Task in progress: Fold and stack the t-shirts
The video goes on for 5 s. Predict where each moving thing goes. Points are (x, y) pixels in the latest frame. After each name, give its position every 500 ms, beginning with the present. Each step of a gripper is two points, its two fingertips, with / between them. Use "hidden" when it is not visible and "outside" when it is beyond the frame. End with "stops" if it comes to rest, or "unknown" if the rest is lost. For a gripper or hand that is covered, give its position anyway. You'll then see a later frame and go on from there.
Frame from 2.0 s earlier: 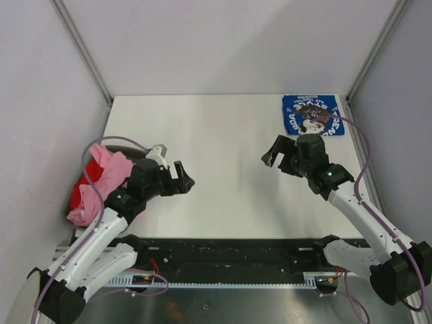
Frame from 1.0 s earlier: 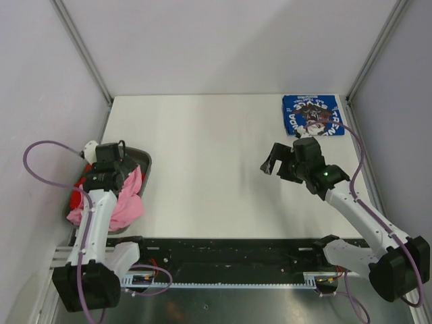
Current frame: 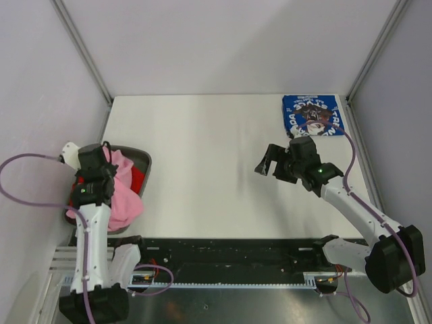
pink t-shirt: (111, 189) (138, 176) (235, 171) (254, 192) (254, 192) (255, 190) (255, 186) (251, 181) (251, 180) (249, 177) (243, 166)
robot's left gripper: (105, 168)/(105, 168) (135, 118)/(135, 118) (209, 122)/(220, 122) (188, 170)/(205, 171) (210, 208)/(222, 211) (233, 204)/(233, 204) (229, 169)/(229, 169) (237, 163)/(237, 163) (237, 163)/(237, 163) (227, 160)/(227, 160) (217, 145)/(217, 145)
robot's right gripper: (256, 170)/(275, 175) (259, 163)/(277, 170) (273, 148)/(290, 157) (260, 183)/(280, 188) (268, 196)/(286, 203) (259, 214)/(278, 218) (267, 200)/(283, 207) (242, 212)/(258, 213) (230, 209)/(249, 210) (261, 196)/(261, 196) (289, 146)/(289, 146)

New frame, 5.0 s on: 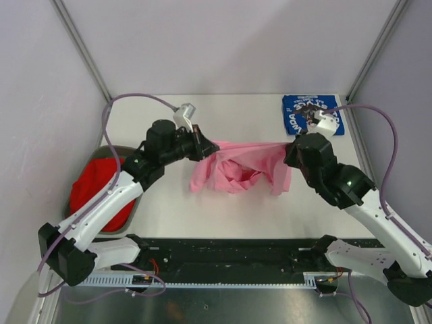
pink t-shirt: (243, 166) (246, 173) (247, 174) (248, 174) (247, 171) (241, 152) (236, 131) (233, 60) (236, 138) (234, 142) (234, 142)
robot's left gripper: (217, 147)/(217, 147) (211, 162)/(220, 163) (214, 196)/(222, 197) (217, 203)/(227, 205) (216, 170)/(216, 170) (177, 110)/(177, 110) (173, 67)/(173, 67) (130, 25)/(130, 25) (167, 184)/(167, 184) (169, 181)/(169, 181) (170, 180)/(170, 180)
robot's right gripper: (289, 147)/(289, 147) (302, 155)/(302, 155) (297, 162)/(297, 162) (297, 162)/(297, 162) (302, 158)/(302, 158) (306, 135)/(306, 135) (299, 100)/(299, 100) (329, 47)/(329, 47) (288, 183)/(300, 189) (297, 175)/(306, 182) (299, 168)/(306, 174)

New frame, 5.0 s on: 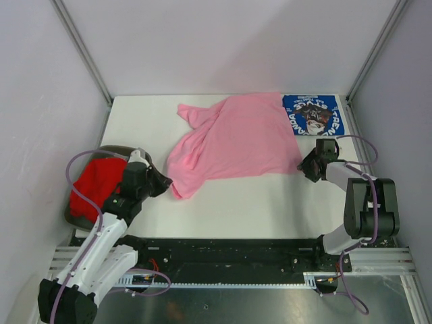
pink t-shirt: (234, 142) (234, 142) (237, 147) (243, 158) (243, 164) (241, 166) (240, 166) (240, 166) (238, 167) (233, 168) (233, 168)
robot's left gripper: (170, 180)/(170, 180) (170, 179)/(170, 179) (168, 182)/(168, 182) (169, 196)/(169, 196) (164, 216)/(170, 210) (171, 171)/(180, 168) (186, 153)/(192, 152) (185, 153)/(192, 152) (173, 163)/(173, 163) (159, 186)/(159, 186) (164, 166)/(174, 160)
robot's right gripper: (299, 168)/(306, 174) (302, 170)/(303, 170) (315, 168)/(315, 168) (326, 189)/(326, 189) (325, 199)/(330, 206) (291, 170)/(300, 176) (264, 178)/(273, 181) (261, 182)/(271, 184) stops

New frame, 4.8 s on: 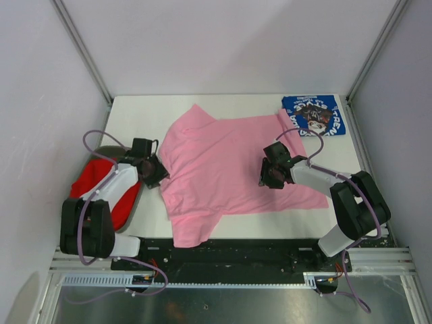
robot's left gripper: (160, 183)/(168, 177) (178, 123)/(186, 120) (190, 116)/(196, 114) (188, 122)/(193, 118) (179, 113)/(183, 108) (173, 105)/(177, 100) (175, 102)/(180, 95) (175, 157)/(181, 151) (161, 202)/(168, 197) (158, 213)/(163, 208) (160, 214)/(164, 211)
robot's right gripper: (260, 185)/(269, 186) (259, 176)/(268, 178) (260, 175)/(270, 176) (262, 175)/(271, 176) (264, 173)/(273, 175) (268, 163)/(277, 166) (286, 155)/(295, 159) (299, 183)/(307, 189) (303, 186)/(309, 193) stops

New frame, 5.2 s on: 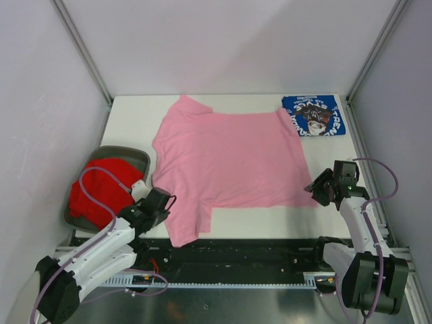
pink t-shirt: (225, 164) (225, 164) (223, 165) (223, 165) (225, 166) (228, 168) (228, 168) (228, 168) (228, 167) (229, 159) (227, 151)
robot's left gripper: (162, 213)/(162, 213) (156, 208)/(156, 208) (153, 208)/(153, 208) (153, 208)/(153, 208) (153, 200)/(153, 200) (152, 206)/(153, 206) (152, 214)/(160, 206) (161, 209)/(162, 208) (163, 203)/(163, 203) (161, 183)/(161, 183) (161, 160)/(161, 160)
robot's right gripper: (306, 189)/(312, 195) (313, 197)/(319, 206) (315, 205)/(319, 211) (311, 204)/(313, 208) (317, 207)/(317, 207) (318, 212)/(318, 212) (316, 211)/(316, 211) (316, 210)/(316, 210) (317, 209)/(317, 209) (313, 189)/(313, 189) (305, 170)/(305, 170)

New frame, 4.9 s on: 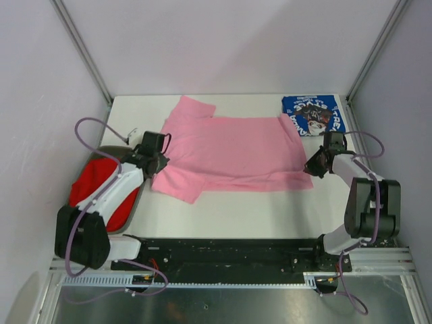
robot's left gripper: (160, 163)/(160, 163) (162, 154)/(162, 154) (162, 151)/(162, 151) (156, 154)/(169, 145) (160, 160)/(175, 151) (161, 168)/(175, 160) (159, 180)/(167, 173) (158, 189)/(164, 184) (158, 190)/(163, 185) (156, 189)/(163, 183) (160, 182)/(160, 182)
robot's right gripper: (306, 170)/(306, 170) (311, 166)/(311, 166) (308, 164)/(308, 164) (305, 157)/(310, 162) (308, 179)/(311, 182) (307, 180)/(311, 183) (315, 182)/(315, 182) (318, 183)/(318, 183) stops

